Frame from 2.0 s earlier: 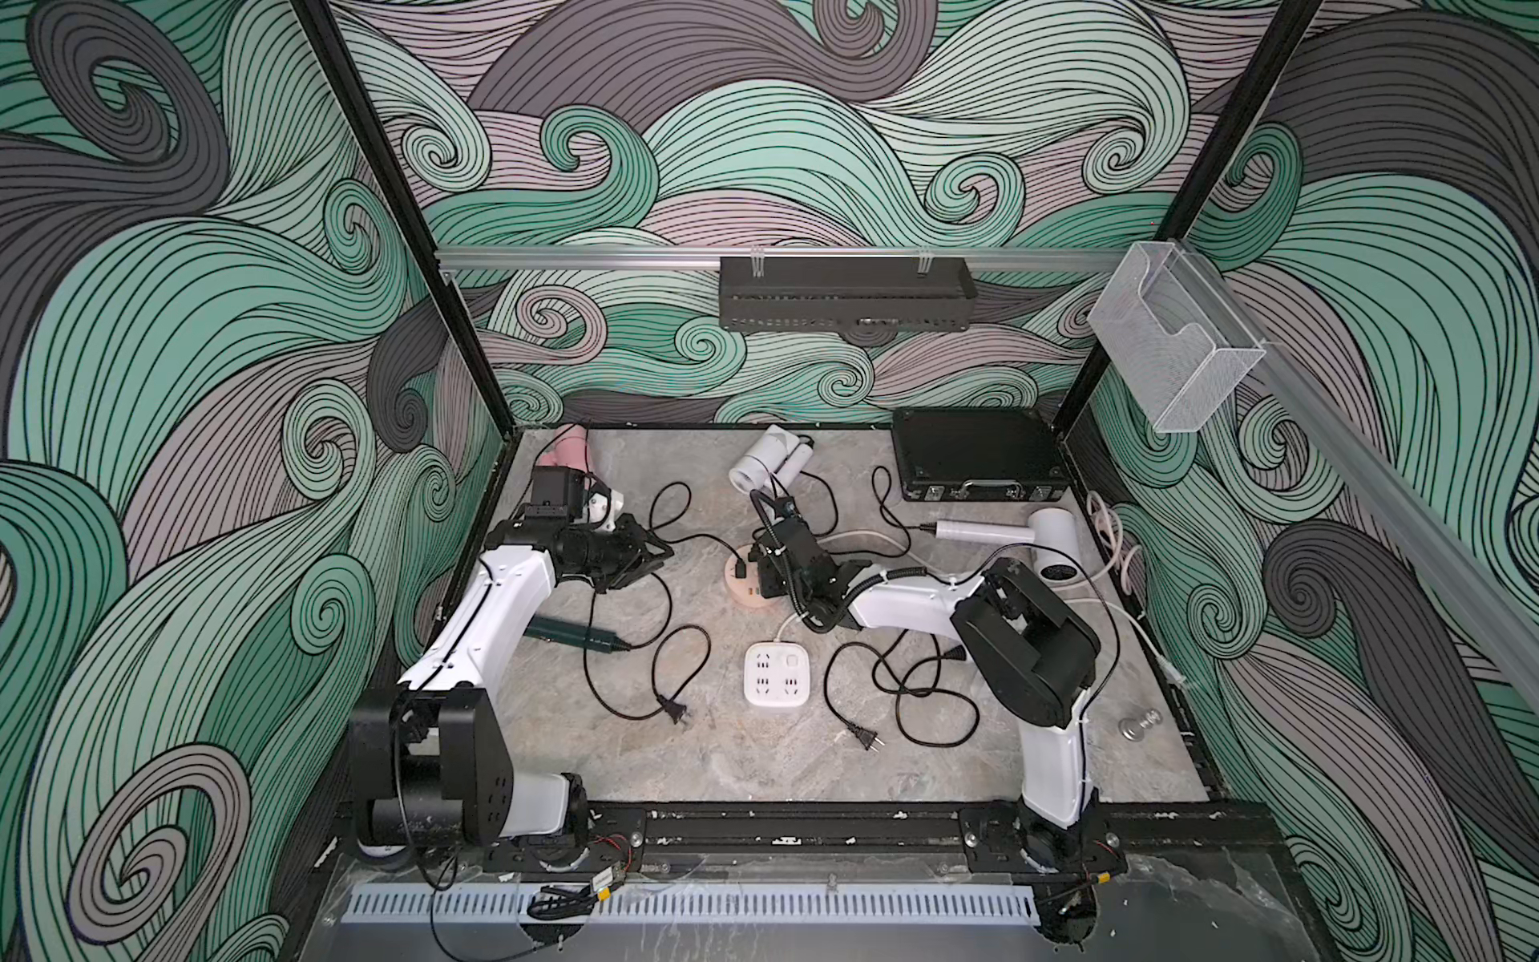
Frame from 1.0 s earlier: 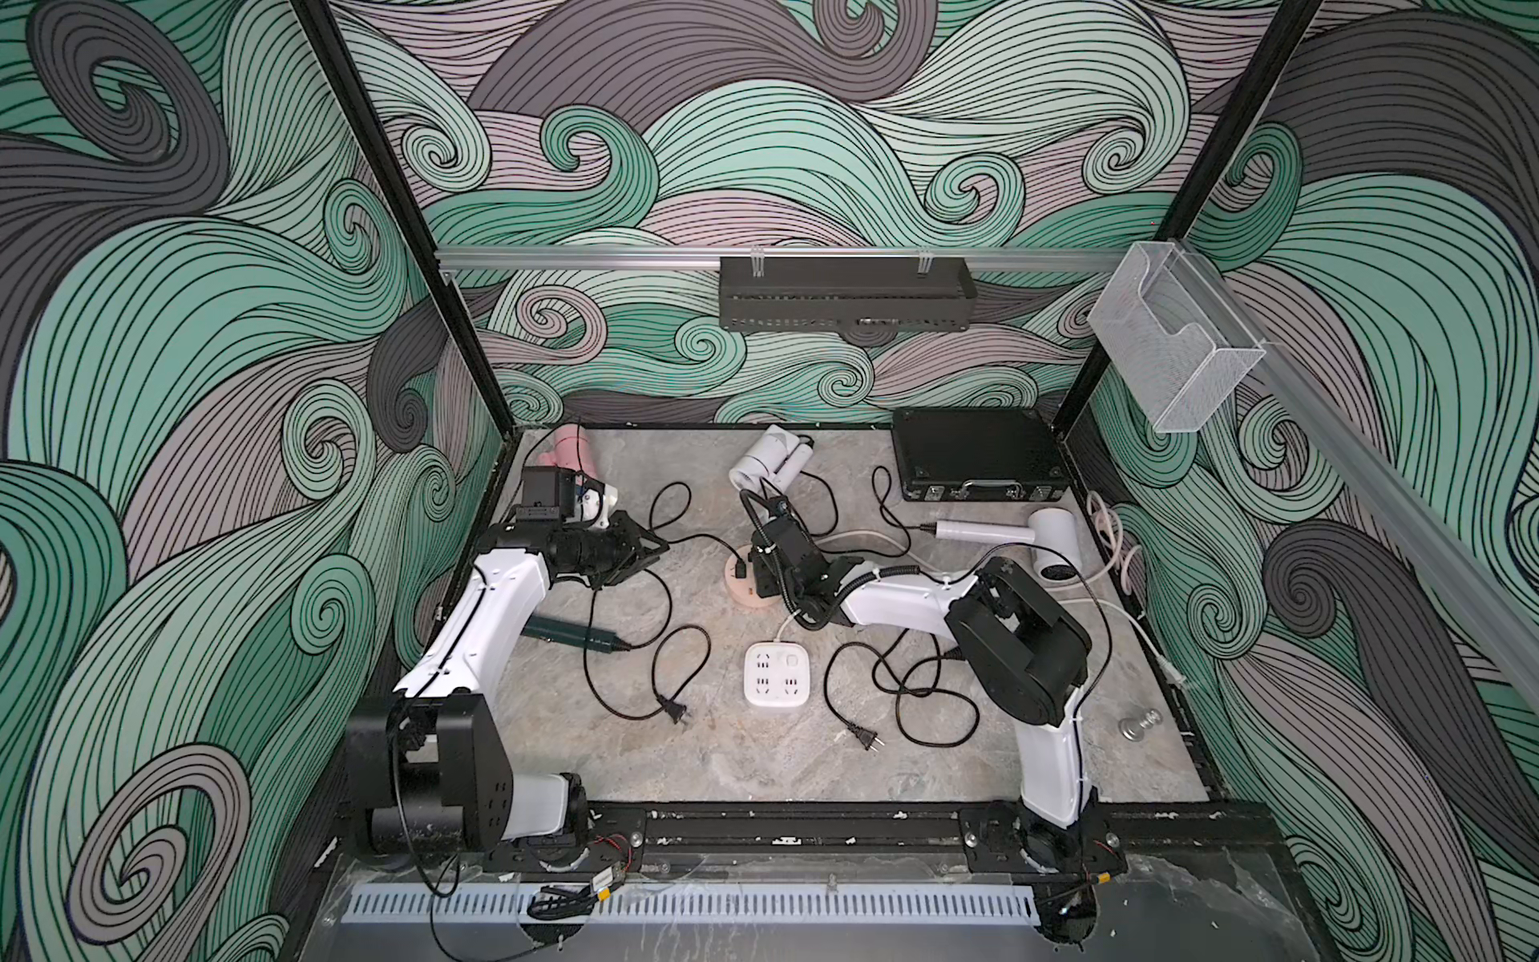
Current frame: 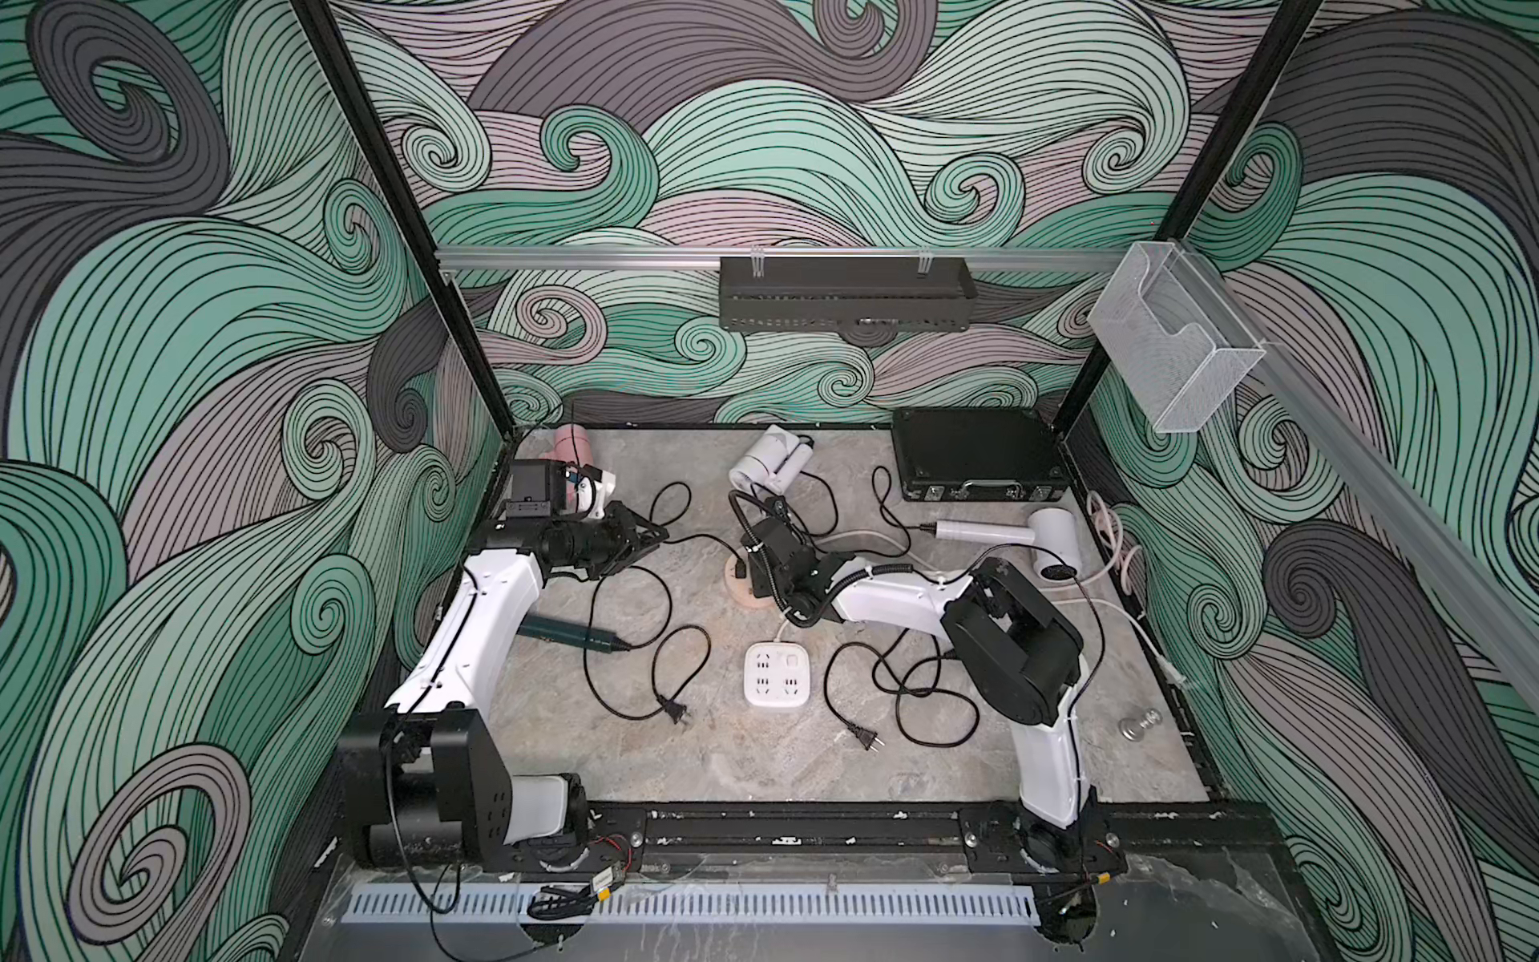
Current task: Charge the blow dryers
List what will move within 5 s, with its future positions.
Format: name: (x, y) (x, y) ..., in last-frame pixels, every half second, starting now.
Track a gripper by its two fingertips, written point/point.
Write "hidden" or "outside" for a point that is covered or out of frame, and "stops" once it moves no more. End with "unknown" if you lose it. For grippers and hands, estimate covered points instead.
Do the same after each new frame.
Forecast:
robot's left gripper: (658, 542)/(666, 534) (658, 540)/(665, 532) (661, 534)/(668, 526) (659, 534)/(666, 525) (653, 538)/(660, 529) (654, 545)/(661, 536) (653, 551)/(663, 539) (647, 557)/(662, 541) (638, 552)/(650, 540) (612, 552)/(626, 539) (594, 561)/(610, 546)
robot's right gripper: (768, 565)/(775, 563) (768, 566)/(776, 565) (769, 567)/(776, 566) (761, 583)/(768, 582) (766, 578)/(773, 578) (773, 566)/(780, 566) (776, 566)/(794, 564) (768, 582)/(795, 576) (742, 598)/(754, 593) (685, 690)/(702, 674) (665, 726)/(684, 700)

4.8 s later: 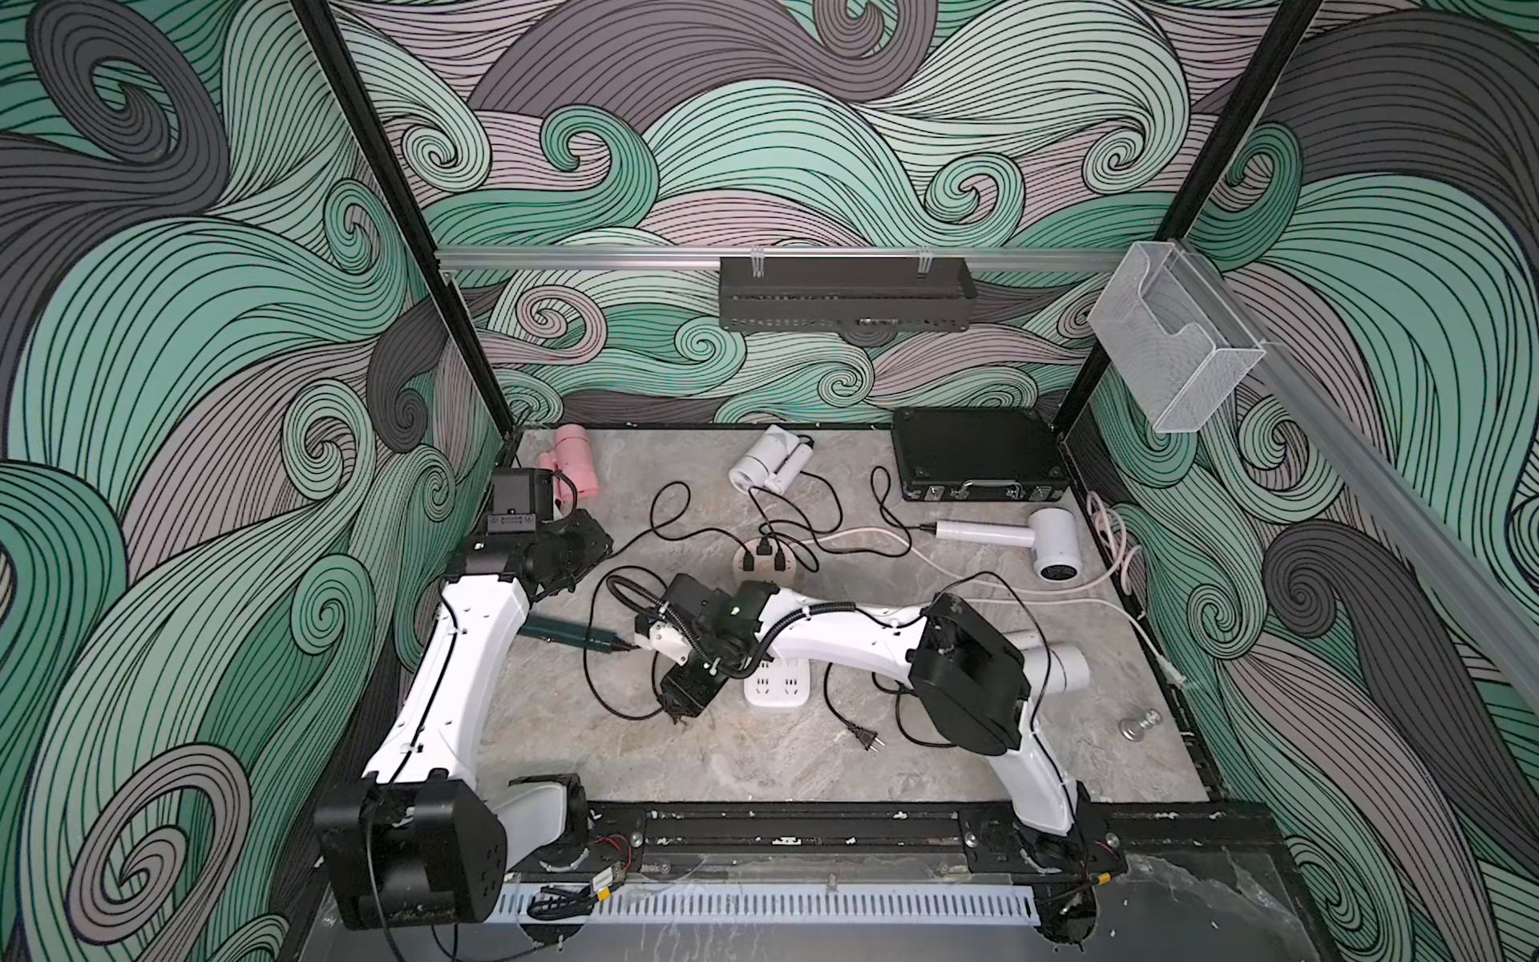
black plug of the green blow dryer: (673, 709) (673, 709) (677, 706) (697, 676) (717, 630) (727, 617) (729, 613) (731, 611) (735, 608) stops
robot's left gripper: (593, 554)/(609, 540) (591, 565)/(608, 550) (590, 567)/(607, 552) (586, 567)/(599, 551) (662, 602)/(681, 582) (706, 606)/(722, 592) (713, 597)/(723, 589) (722, 591)/(722, 590) (728, 589)/(729, 589) (736, 574)/(737, 574) (737, 579)/(738, 579)
robot's right gripper: (670, 712)/(689, 689) (667, 727)/(683, 703) (674, 718)/(683, 704) (693, 661)/(703, 652) (714, 622)/(725, 611) (727, 623)/(738, 612) (728, 621)/(739, 610) (726, 623)/(739, 612) (736, 605)/(750, 595) (730, 621)/(738, 617) (736, 609)/(743, 608)

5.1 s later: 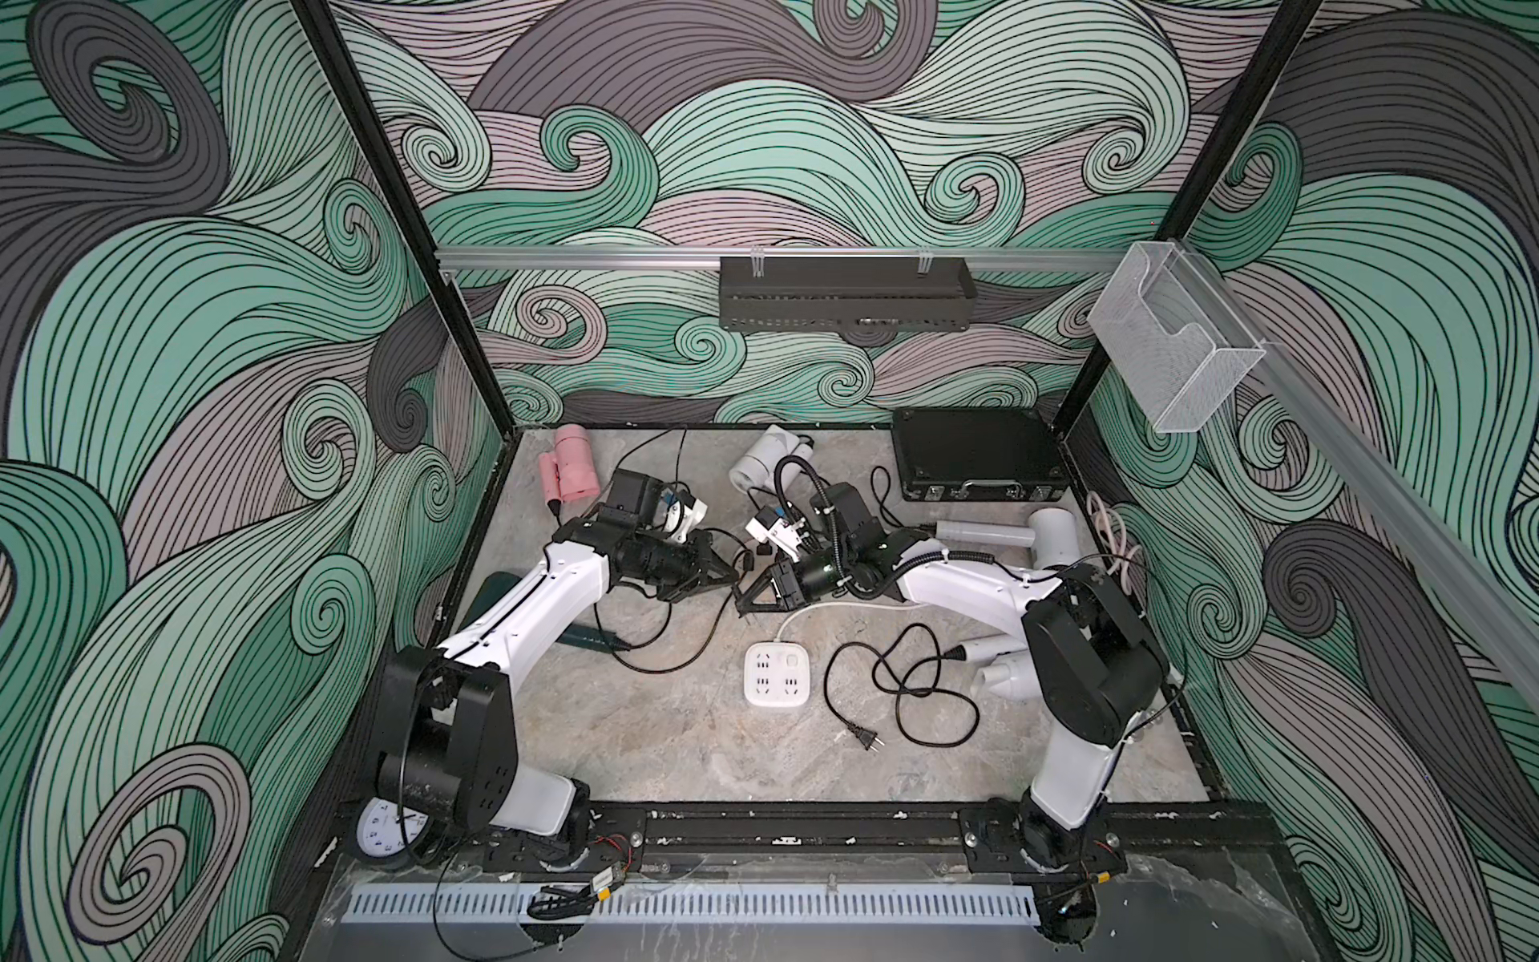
robot's left gripper: (737, 579)/(738, 579) (737, 578)/(738, 577) (737, 578)/(738, 578) (733, 591)/(750, 580) (749, 606)/(757, 601) (750, 608)/(758, 604) (750, 608)/(761, 602) (756, 609)/(757, 608) (755, 611)/(760, 608) (755, 610)/(757, 609) (739, 620)/(740, 619)
robot's right gripper: (738, 607)/(743, 606) (737, 606)/(739, 606) (738, 610)/(741, 610) (745, 610)/(750, 609) (746, 622)/(751, 619) (753, 621)/(759, 617) (756, 616)/(763, 612) (758, 619)/(765, 614) (759, 620)/(765, 614) (757, 620)/(772, 607) (802, 576)/(823, 565)

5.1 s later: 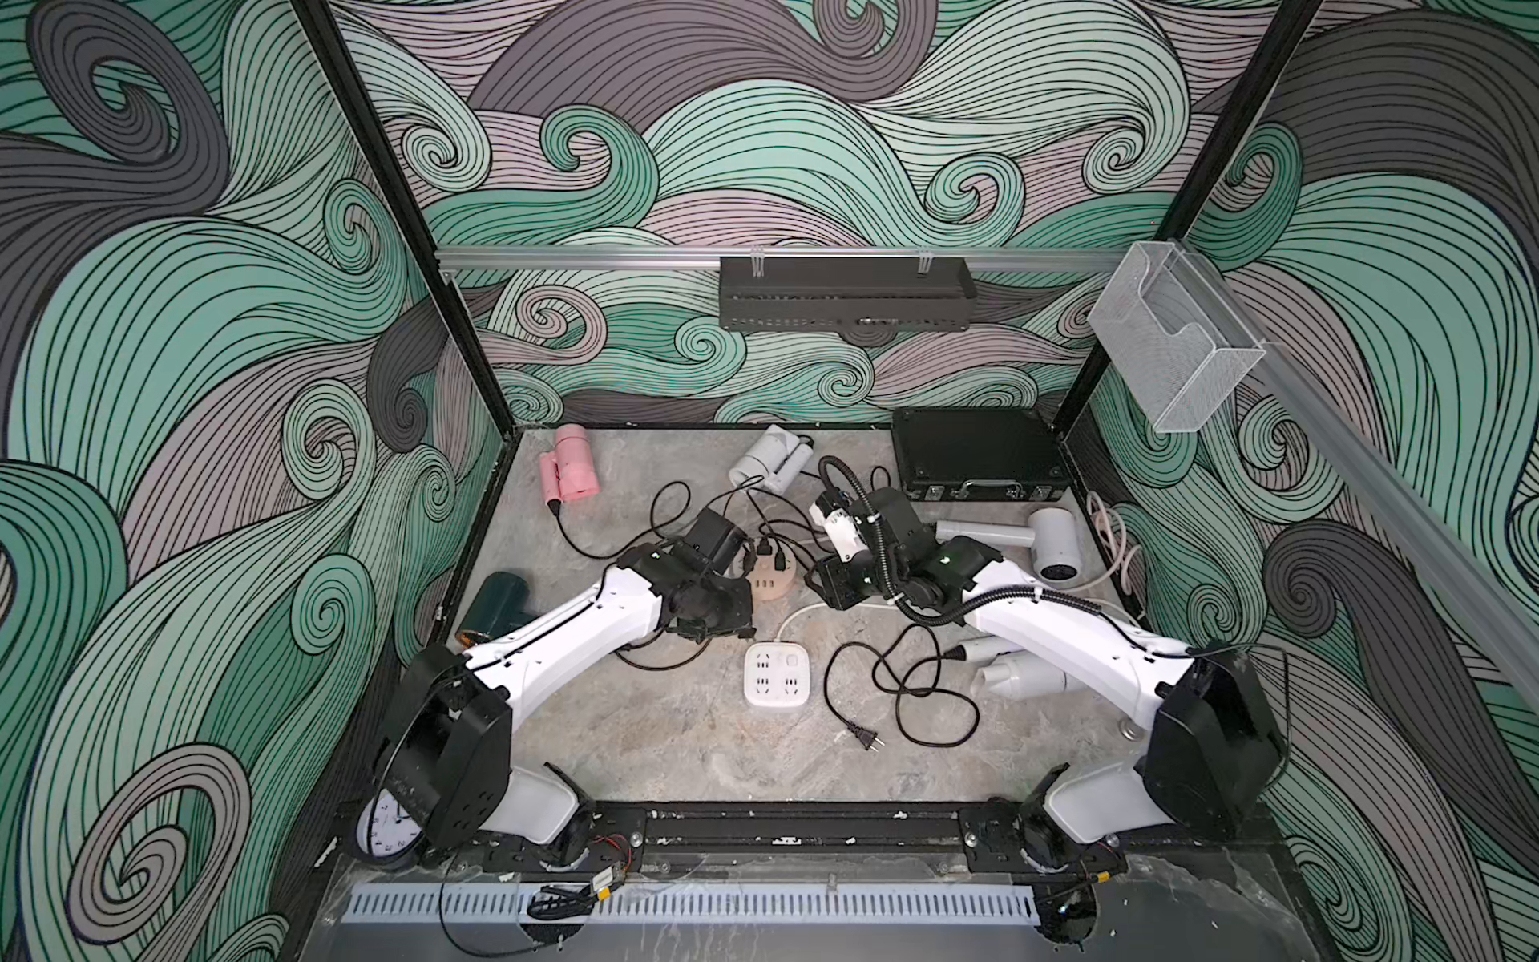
black plug of the green blow dryer: (745, 633) (733, 659) (738, 673) (743, 678) (748, 683) (750, 690) (743, 702) (747, 707) stops
robot's left gripper: (739, 622)/(740, 621) (751, 640)/(752, 640) (753, 644)/(754, 644) (756, 645)/(758, 645) (761, 650)/(763, 650) stops

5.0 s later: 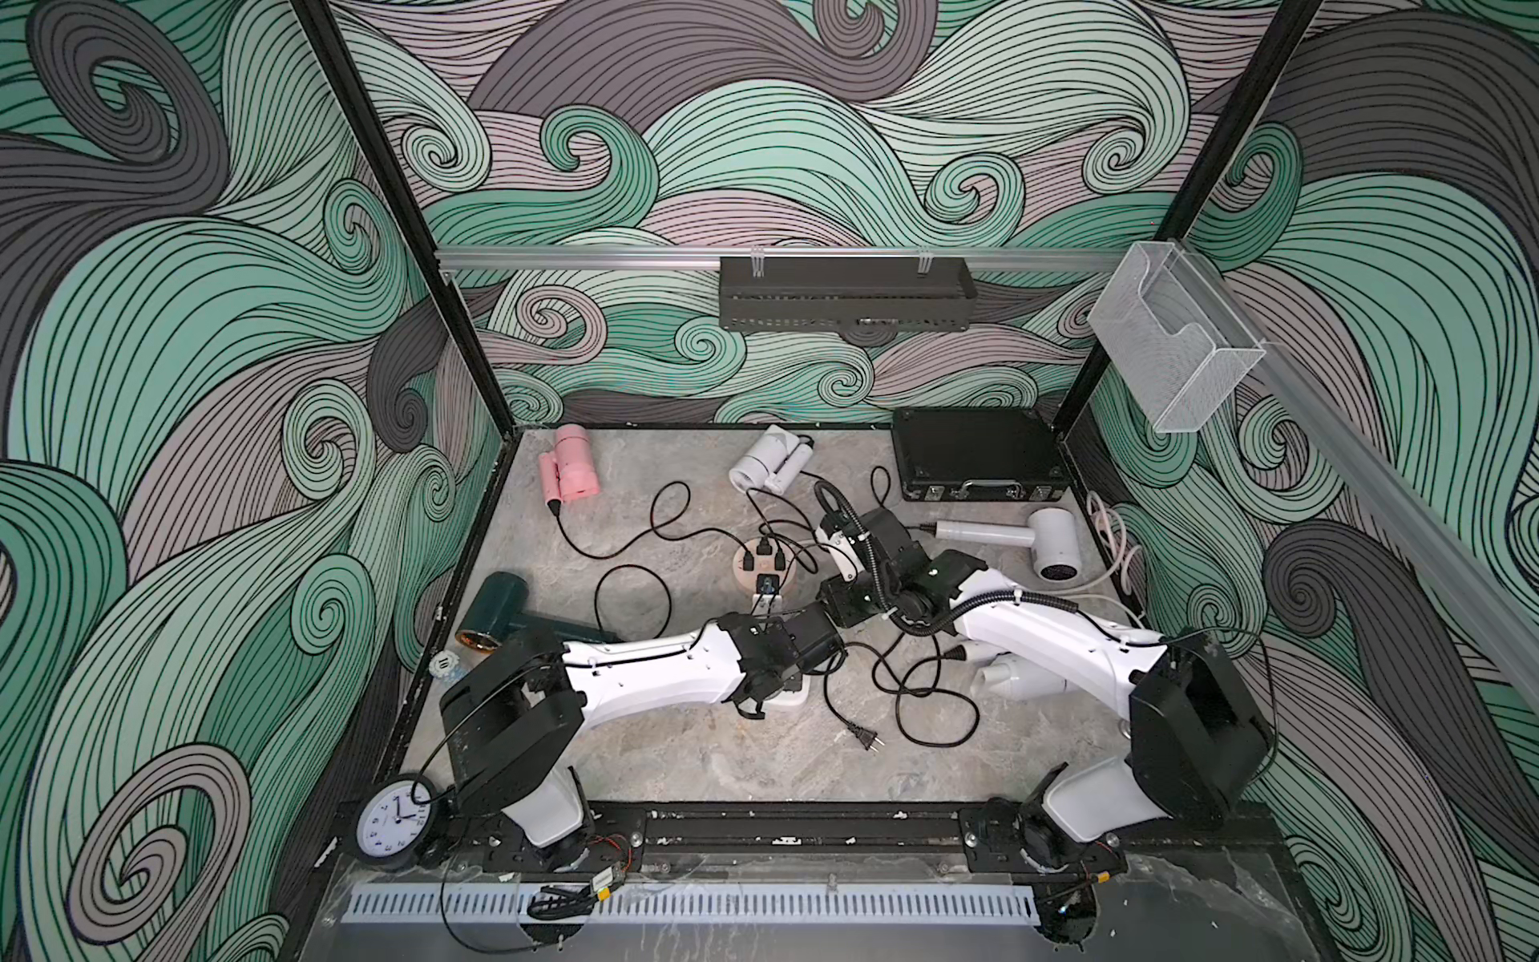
black plug of the green blow dryer: (755, 707) (753, 695) (752, 690) (746, 677) (738, 670) (736, 667) (738, 664) stops
black plug of the white blow dryer: (863, 736) (863, 736) (863, 736) (863, 736) (863, 736) (863, 736) (863, 736) (861, 736) (858, 737) (858, 713) (855, 693)
robot's left gripper: (761, 661)/(763, 661) (739, 657)/(740, 657) (739, 657)/(742, 657) (733, 662)/(750, 661) (738, 660)/(756, 659) (737, 658)/(750, 659) (743, 659)/(749, 659) (740, 656)/(755, 655) (733, 668)/(749, 667) (782, 659)/(802, 654) (829, 645)/(849, 636)
robot's right gripper: (819, 600)/(841, 590) (816, 599)/(842, 586) (822, 610)/(847, 596) (832, 671)/(858, 657) (840, 717)/(866, 701) (840, 726)/(864, 712) (838, 733)/(861, 719) (842, 739)/(859, 729) (849, 733)/(853, 730) (846, 699)/(850, 696) (847, 685)/(851, 682)

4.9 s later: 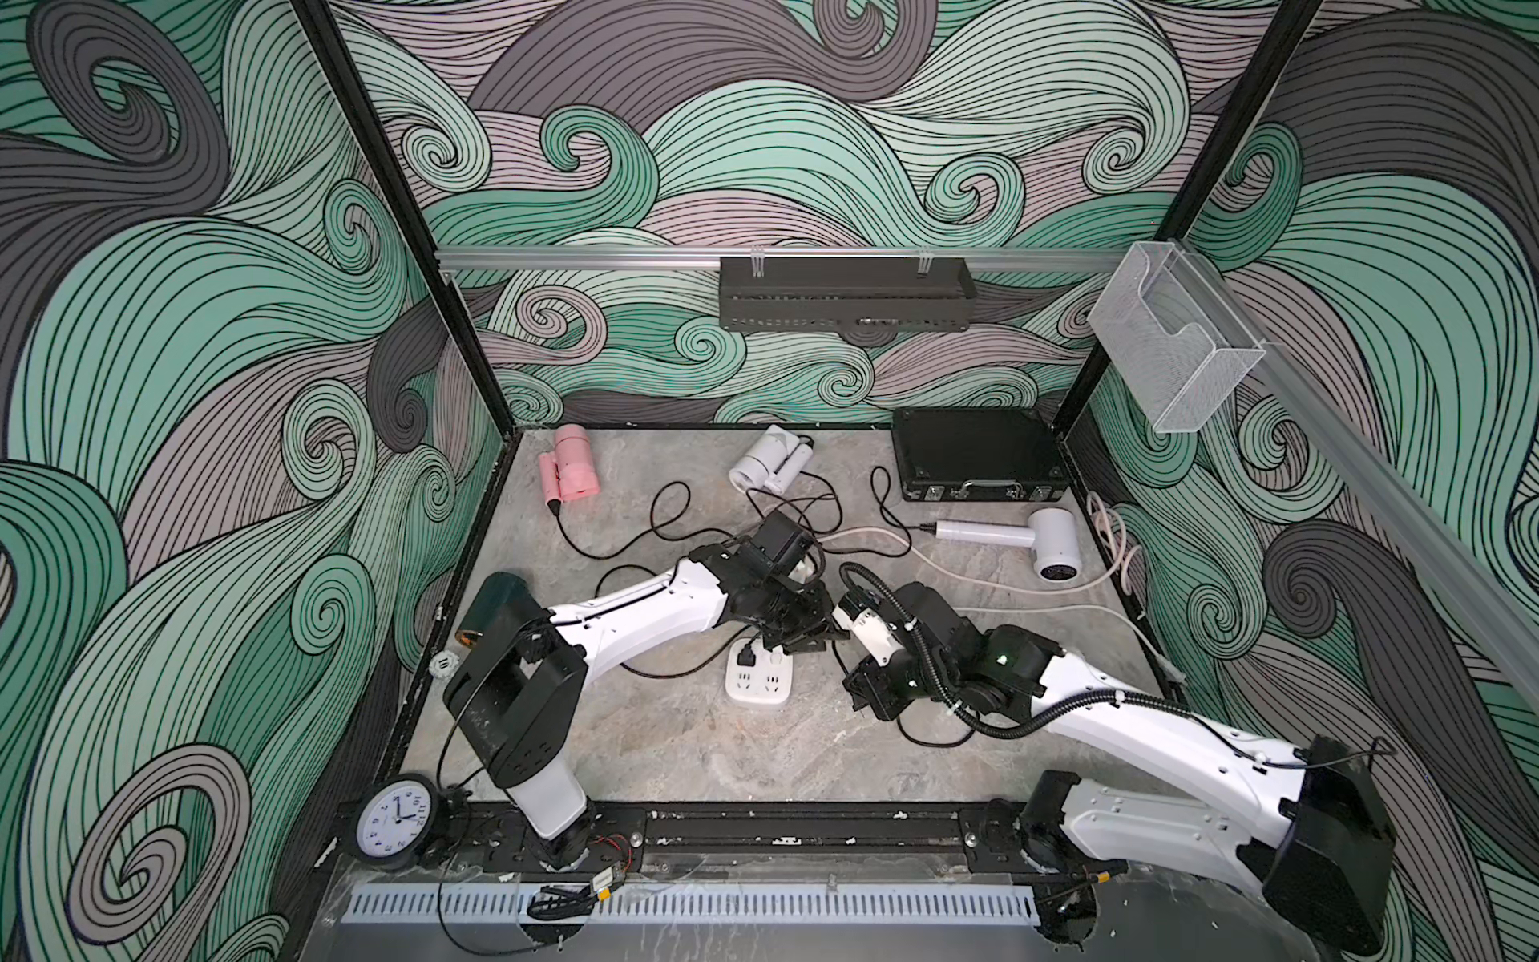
black plug of the white blow dryer: (856, 695) (851, 681) (839, 671) (834, 657) stops
robot's left gripper: (826, 645)/(847, 635) (840, 650)/(848, 646) (835, 640)/(836, 640) (834, 625)/(835, 625) (835, 623)/(836, 623) (834, 621)/(834, 620) (842, 618)/(843, 618) stops
robot's right gripper: (847, 685)/(850, 681) (843, 667)/(847, 664) (829, 667)/(852, 652) (831, 657)/(853, 649) (829, 663)/(852, 655) (830, 658)/(851, 652) stops

